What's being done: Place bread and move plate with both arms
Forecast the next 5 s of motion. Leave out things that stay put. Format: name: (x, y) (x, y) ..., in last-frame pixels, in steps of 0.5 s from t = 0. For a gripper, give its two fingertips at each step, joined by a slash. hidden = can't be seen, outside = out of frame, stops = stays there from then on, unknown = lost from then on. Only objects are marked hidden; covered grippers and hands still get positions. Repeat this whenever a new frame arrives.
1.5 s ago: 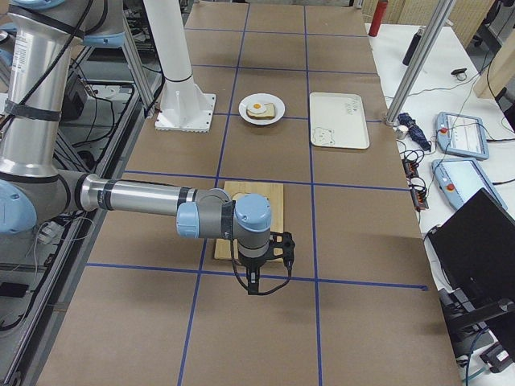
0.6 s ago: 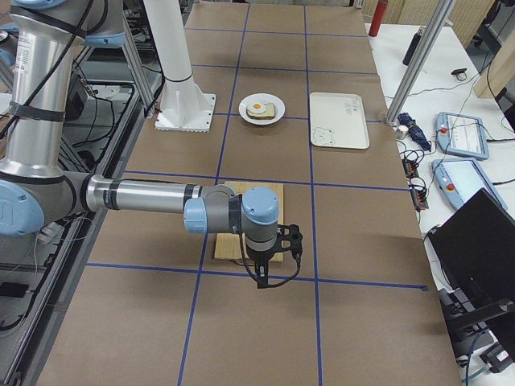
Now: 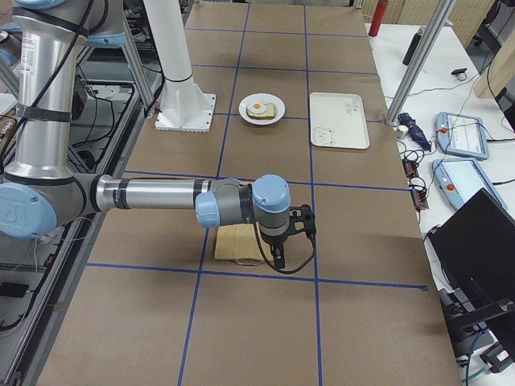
robot's right gripper: (275, 236)/(280, 263) (279, 226)/(284, 253) (275, 213)/(273, 239) (270, 205)/(265, 226) (263, 208)/(261, 222) (261, 211)/(259, 223) (261, 214)/(259, 223) (260, 216)/(259, 217) (261, 214)/(261, 215) (267, 196)/(267, 197) (286, 157)/(286, 158)

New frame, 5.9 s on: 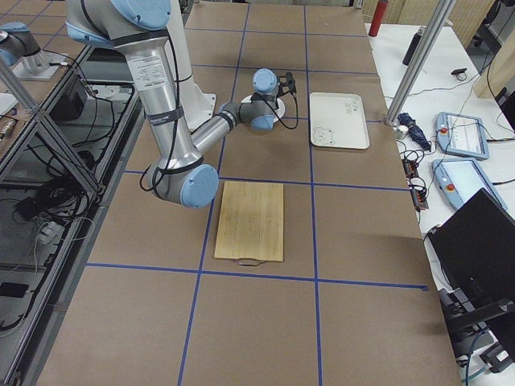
robot's left gripper: outside outside outside outside outside outside outside outside (295, 18)/(293, 16) (286, 47)/(284, 45) (270, 79)/(269, 75)
robot's right gripper: (275, 101)/(275, 101) (268, 96)/(268, 96) (272, 104)/(272, 105) (274, 112)/(274, 112) (277, 107)/(278, 112) (295, 104)/(299, 120) (319, 136)/(325, 153) (318, 195)/(328, 214) (287, 238)/(296, 261) (272, 248)/(279, 274) (272, 248)/(278, 274)

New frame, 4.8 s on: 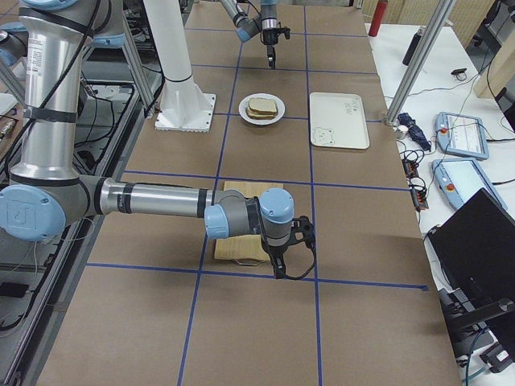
plain bread slice: (262, 105) (262, 105) (262, 105) (262, 105) (262, 106) (261, 106) (263, 106) (273, 103) (282, 99) (295, 96) (318, 96)
white round plate: (262, 109) (262, 109) (262, 109) (262, 109) (262, 109) (262, 110) (264, 109) (273, 106) (283, 103) (295, 100) (317, 99)
bread slice with fried egg: (261, 110) (261, 110) (261, 110) (261, 110) (261, 111) (261, 112) (263, 112) (273, 108) (282, 105) (295, 102) (317, 102)
robot's left gripper: (275, 70)/(273, 67) (266, 88)/(266, 85) (265, 93)/(266, 91) (262, 96)/(262, 95) (258, 100)/(258, 99) (256, 102)/(257, 102) (256, 102)/(256, 102) (255, 101)/(255, 100) (264, 98)/(264, 98) (281, 94)/(282, 94) (308, 96)/(309, 95)

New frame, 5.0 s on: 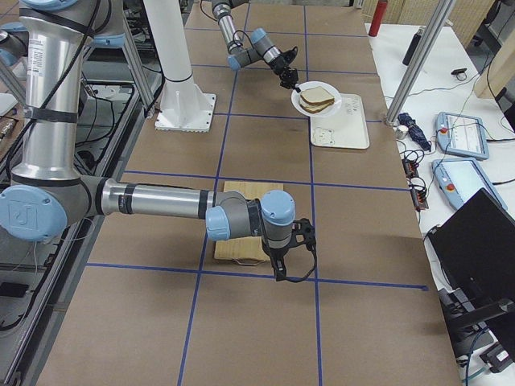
plain bread slice: (317, 96) (327, 101) (337, 107) (342, 110) stops
white round plate: (316, 99) (326, 105) (336, 111) (341, 114) stops
bread slice with fried egg: (316, 101) (326, 107) (336, 112) (341, 115) stops
robot's left gripper: (306, 95)/(307, 95) (321, 102)/(322, 102) (324, 108)/(325, 108) (322, 109)/(328, 107) (316, 104)/(325, 100) (305, 91)/(309, 93) (313, 70)/(310, 77) (321, 40)/(315, 49) (318, 15)/(311, 23) (306, 5)/(302, 14) outside
robot's right gripper: (272, 250)/(278, 276) (273, 250)/(279, 276) (273, 251)/(279, 277) (273, 253)/(279, 279) (272, 255)/(277, 282) (271, 257)/(275, 284) (268, 259)/(272, 287) (266, 261)/(269, 288) stops

